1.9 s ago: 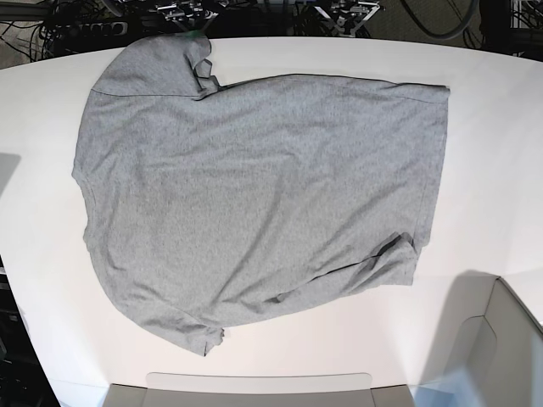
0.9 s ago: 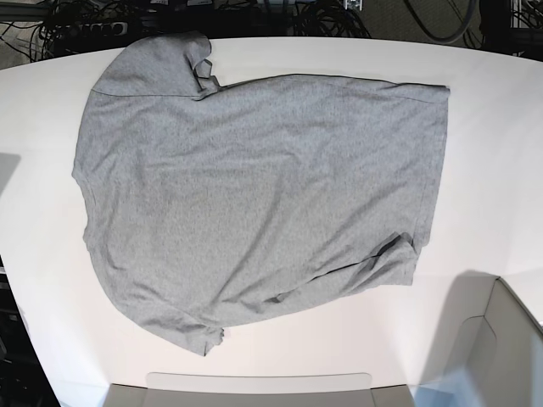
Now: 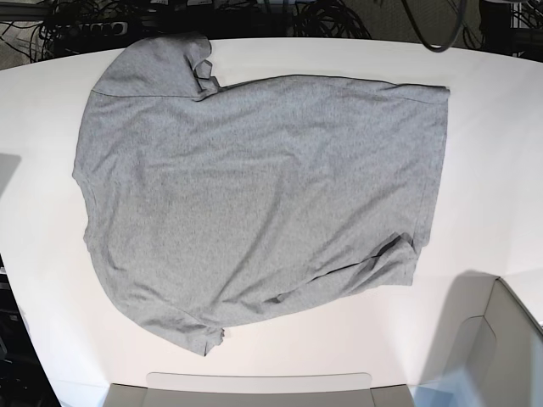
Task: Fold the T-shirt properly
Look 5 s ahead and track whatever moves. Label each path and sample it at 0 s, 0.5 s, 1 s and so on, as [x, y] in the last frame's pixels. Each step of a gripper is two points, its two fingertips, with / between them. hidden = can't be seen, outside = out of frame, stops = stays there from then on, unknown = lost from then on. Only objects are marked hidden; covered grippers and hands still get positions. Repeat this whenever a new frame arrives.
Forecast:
robot's left gripper: outside [399, 10]/[388, 9] [398, 12]/[388, 11] [398, 12]/[387, 11] [403, 26]/[391, 25] [409, 78]/[396, 80] [455, 87]/[449, 94] [436, 92]/[429, 96] [422, 93]/[419, 95] [421, 85]/[420, 86] [441, 96]/[440, 97]
robot's right gripper: outside [97, 27]/[84, 24] [107, 70]/[96, 66] [107, 77]/[97, 71] [150, 69]/[141, 65] [149, 73]/[140, 69] [145, 73]/[137, 69] [144, 74]/[135, 70] [142, 76]/[136, 74] [115, 76]/[115, 76] [109, 97]/[108, 97]

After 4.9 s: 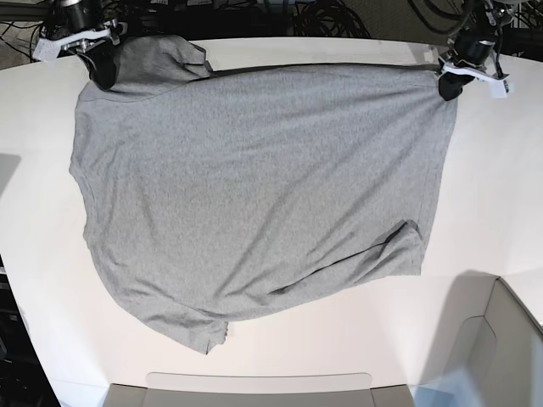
grey T-shirt: [248, 183] [247, 196] [246, 215] [246, 223] [246, 227] [246, 231] [246, 232] [246, 232] [243, 231] [243, 205] [246, 178]
robot's left gripper: [440, 93]/[439, 93] [442, 125]/[441, 126] [443, 156]/[443, 157] [438, 184]/[437, 185] [434, 204]/[433, 205] [431, 207]/[431, 208] [449, 218]/[441, 227] [394, 188]/[394, 189] [386, 159]/[386, 159] [390, 107]/[389, 107] [403, 78]/[403, 78]
robot's right gripper: [105, 88]/[105, 88] [106, 140]/[106, 140] [104, 184]/[104, 184] [104, 201]/[104, 201] [112, 218]/[111, 218] [109, 239]/[108, 239] [113, 259]/[96, 256] [120, 211]/[118, 211] [112, 182]/[112, 182] [115, 142]/[115, 142] [108, 114]/[108, 114]

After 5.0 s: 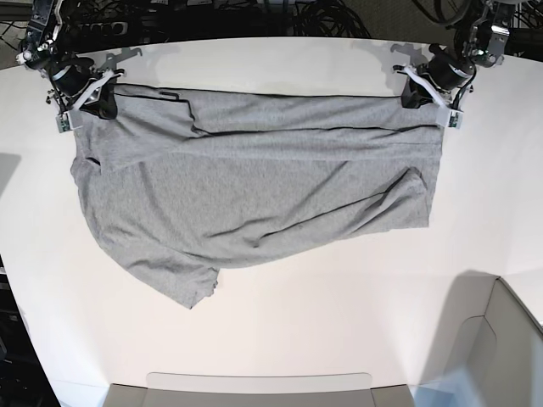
grey T-shirt: [246, 178] [243, 171] [243, 171] [243, 171] [243, 171] [243, 171] [243, 171] [243, 171] [243, 168] [243, 160] [244, 158]
robot's left gripper: [403, 78]/[403, 78] [420, 112]/[415, 110] [425, 192]/[410, 193] [427, 173]/[412, 174] [431, 180]/[416, 181] [414, 174]/[400, 175] [403, 169]/[393, 170] [402, 174]/[397, 175] stops
robot's right gripper: [108, 114]/[108, 114] [94, 135]/[85, 136] [107, 199]/[95, 202] [110, 198]/[98, 200] [110, 198]/[98, 201] [109, 203]/[97, 206] [130, 233]/[119, 237] [133, 278]/[123, 280] [125, 230]/[115, 230] [117, 183]/[107, 188] [110, 234]/[94, 240]

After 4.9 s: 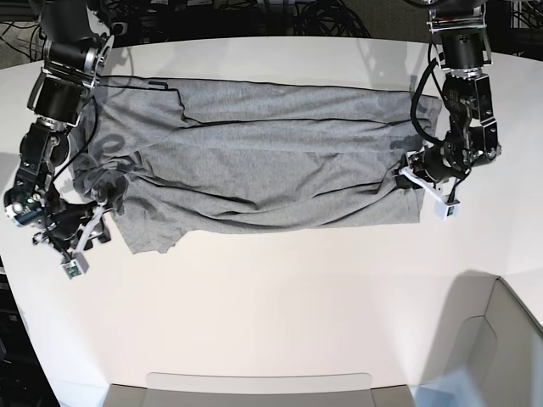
grey T-shirt: [244, 158] [244, 158] [245, 158] [246, 159] [248, 162] [248, 156] [249, 148] [250, 140] [250, 136] stops
robot's left gripper: [402, 174]/[397, 175] [402, 174]/[396, 174] [400, 174]/[398, 175] [404, 219]/[403, 219] [428, 227]/[427, 227] [431, 217]/[430, 216] [439, 178]/[438, 177] [439, 149]/[438, 149] [435, 127]/[434, 126] [446, 121]/[430, 113] [457, 143]/[440, 136]
robot's right gripper: [105, 243]/[90, 248] [126, 233]/[111, 235] [152, 236]/[151, 236] [135, 267]/[133, 267] [129, 280]/[127, 281] [94, 239]/[93, 240] [86, 185]/[84, 185] [88, 149]/[87, 149] [94, 116]/[93, 117] [103, 112]/[99, 113] [107, 112]/[94, 116]

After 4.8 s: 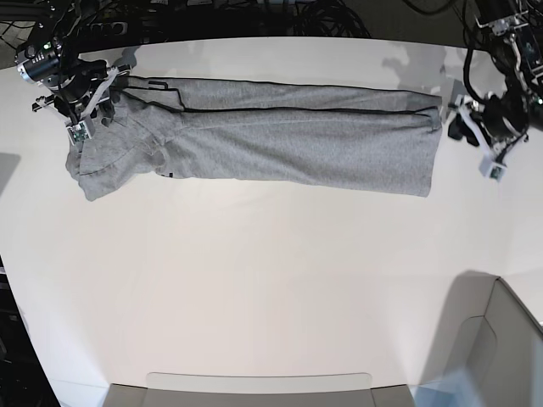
grey T-shirt: [250, 135] [250, 135] [249, 135] [281, 133] [308, 133] [288, 132] [270, 132] [267, 133] [267, 133] [267, 133] [277, 133]
robot's left gripper: [465, 137]/[449, 129] [445, 129]/[429, 126] [424, 120]/[409, 117] [400, 115]/[398, 114] [476, 142]/[474, 142] [421, 158]/[418, 156] [328, 143]/[325, 142] [321, 136]/[308, 131] [300, 146]/[294, 143] [322, 129]/[317, 127] [326, 130]/[320, 128]
robot's right gripper: [107, 111]/[95, 115] [107, 112]/[94, 116] [107, 113]/[94, 117] [107, 124]/[94, 128] [93, 144]/[80, 145] [94, 146]/[81, 147] [92, 146]/[79, 148] [92, 145]/[79, 147] [99, 144]/[87, 144] [123, 137]/[114, 136] [189, 139]/[181, 140]

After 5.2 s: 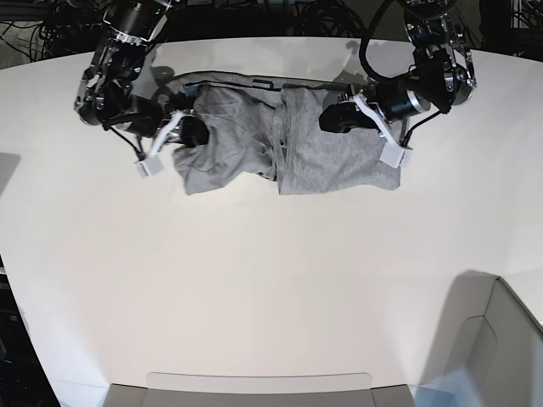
grey T-shirt: [284, 133] [255, 141] [225, 148] [207, 154] [229, 152] [239, 150] [239, 149] [239, 147] [239, 145] [241, 144] [255, 156]
robot's left gripper: [325, 124]/[320, 122] [325, 125]/[319, 123] [326, 125]/[320, 123] [340, 121]/[334, 119] [381, 111]/[375, 111] [380, 112]/[375, 112] [379, 112]/[374, 112] [379, 112]/[373, 112] [377, 105]/[372, 105] stops
robot's right gripper: [206, 136]/[198, 137] [215, 133]/[213, 134] [100, 184]/[98, 184] [140, 204]/[138, 203] [249, 167]/[246, 168] [293, 145]/[288, 147] [306, 156]/[287, 163] [248, 146]/[244, 146] [302, 92]/[299, 95] [248, 169]/[244, 171] [307, 216]/[303, 218]

